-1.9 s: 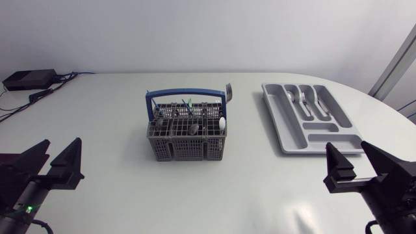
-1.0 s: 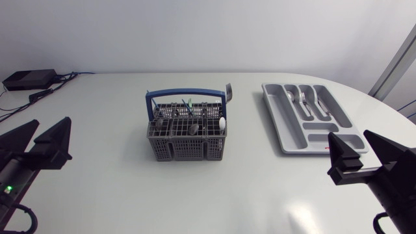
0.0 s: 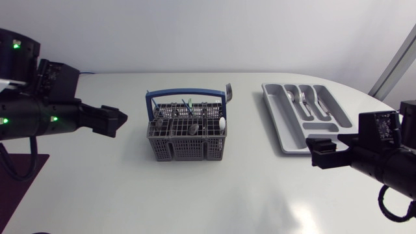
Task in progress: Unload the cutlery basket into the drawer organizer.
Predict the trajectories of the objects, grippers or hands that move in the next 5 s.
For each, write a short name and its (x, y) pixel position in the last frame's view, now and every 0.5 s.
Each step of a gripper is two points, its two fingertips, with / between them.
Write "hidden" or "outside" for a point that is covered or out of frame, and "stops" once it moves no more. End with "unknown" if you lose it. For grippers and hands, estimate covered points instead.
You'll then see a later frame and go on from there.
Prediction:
white plastic spoon: (222, 132) (222, 132) (222, 132) (222, 132) (222, 132) (222, 132) (222, 132) (222, 126) (222, 119) (224, 120) (231, 132)
robot's left gripper: (101, 115)/(131, 124) (137, 107)/(164, 120) (187, 113)/(212, 125) (214, 115)/(234, 121) (216, 123)/(228, 127) (219, 126)/(226, 128) (223, 128)/(226, 129) (222, 128)/(224, 129) (223, 123)/(223, 123) (225, 106)/(225, 106) (229, 97)/(229, 97)
robot's right gripper: (304, 142)/(337, 139) (297, 150)/(329, 142) (292, 154)/(322, 142) (291, 154)/(319, 143) (293, 153)/(320, 143) (293, 151)/(320, 141) (293, 151)/(321, 141) (292, 150)/(319, 139) (272, 155)/(296, 140) (258, 147)/(281, 130) (249, 157)/(268, 133)

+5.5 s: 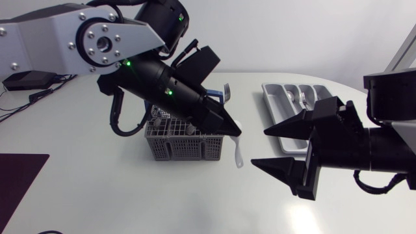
white plastic spoon: (237, 143) (246, 166) (247, 169) (248, 172) (254, 179) (286, 163) (319, 142) (329, 137) (329, 140) (327, 146) (326, 148)
robot's left gripper: (238, 141)/(238, 141) (246, 167)/(246, 167) (247, 170)/(247, 170) (249, 172)/(249, 173) (240, 135)/(249, 146) (208, 106)/(223, 114) (195, 116)/(210, 124) (189, 120)/(204, 129) (182, 121)/(197, 130) (169, 124)/(184, 133) (147, 130)/(162, 139)
robot's right gripper: (249, 164)/(264, 133) (244, 187)/(252, 152) (244, 188)/(247, 171) (244, 184)/(244, 178) (247, 188)/(247, 188) (289, 167)/(289, 167) (320, 145)/(320, 145) (329, 135)/(329, 135) (331, 142)/(332, 140) (329, 143)/(336, 123) (285, 148)/(297, 124)

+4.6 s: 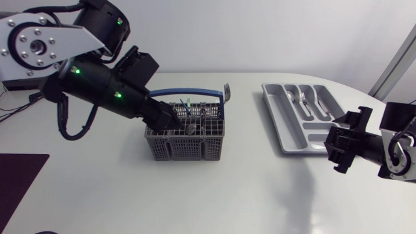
metal teaspoon: (191, 136) (191, 136) (191, 136) (191, 136) (191, 136) (191, 136) (191, 136) (191, 136) (191, 134) (191, 126) (201, 114)
robot's left gripper: (165, 123)/(180, 132) (144, 131)/(158, 140) (137, 135)/(151, 146) (143, 133)/(155, 144) (156, 132)/(166, 146) (163, 141)/(170, 155) (166, 140)/(172, 155) stops
robot's right gripper: (323, 145)/(331, 123) (274, 145)/(287, 121) (218, 138)/(237, 124) (197, 140)/(217, 135) (184, 129)/(204, 126) (182, 128)/(200, 127) (186, 131)/(199, 130) (188, 131)/(196, 131) (188, 129)/(193, 129) (188, 126)/(190, 126) (196, 115)/(198, 115)

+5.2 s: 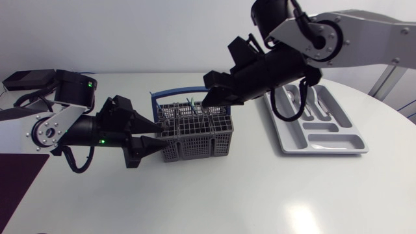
metal teaspoon: (208, 108) (202, 153) (197, 197) (193, 224) (193, 224) (193, 224) (193, 224) (193, 224) hidden hidden hidden
robot's left gripper: (164, 135)/(170, 150) (159, 133)/(165, 148) (156, 136)/(162, 152) (155, 167)/(160, 188) (155, 165)/(160, 187) (157, 171)/(161, 192) (154, 173)/(159, 194) (154, 181)/(160, 203) (152, 187)/(157, 209) stops
robot's right gripper: (203, 105)/(204, 105) (220, 90)/(221, 90) (224, 130)/(226, 129) (215, 173)/(219, 159) (216, 208)/(214, 174) (222, 216)/(211, 181) (221, 211)/(207, 178) (220, 224)/(201, 193) outside/(189, 211) outside/(189, 221) (194, 230)/(191, 226)

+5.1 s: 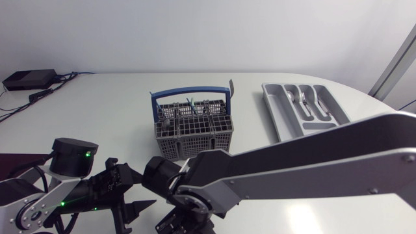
metal teaspoon: hidden hidden (276, 174) (287, 166) (305, 153) (323, 140) (325, 144) stops
robot's left gripper: (150, 185)/(156, 207) (152, 176)/(157, 198) (157, 165)/(164, 187) (160, 161)/(167, 181) (161, 162)/(168, 182) (162, 162)/(170, 182) (158, 161)/(166, 181) (151, 153)/(159, 172) (150, 147)/(158, 164) (147, 144)/(156, 159) (150, 143)/(158, 158)
robot's right gripper: (194, 230)/(192, 227) (212, 217)/(211, 216) (266, 185)/(266, 184) (300, 168)/(299, 167) (323, 142)/(322, 142) (329, 139)/(329, 138) (317, 143)/(315, 126) (264, 133)/(268, 111) (194, 127)/(208, 112) (164, 125)/(181, 117) (160, 116)/(174, 112)

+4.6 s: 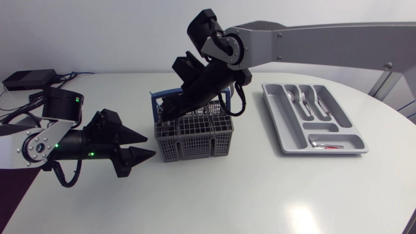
metal teaspoon: (167, 131) (167, 131) (167, 131) hidden (165, 128) (173, 122) (186, 111) (198, 101) (262, 103) (308, 113) (325, 120)
robot's left gripper: (148, 144)/(156, 159) (150, 143)/(157, 158) (150, 143)/(158, 157) (150, 144)/(158, 159) (150, 147)/(158, 161) (150, 146)/(158, 161) (152, 147)/(159, 162) (153, 147)/(160, 162) (155, 149)/(163, 164) (159, 151)/(166, 167) (158, 150)/(166, 166)
robot's right gripper: (161, 120)/(177, 114) (162, 120)/(175, 116) (160, 129)/(170, 125) (166, 129)/(168, 128) (165, 123)/(165, 123) (158, 114)/(158, 114) (154, 101)/(154, 101) (184, 92)/(184, 92) (267, 97)/(267, 97) (311, 112)/(311, 112) (323, 121)/(323, 121)

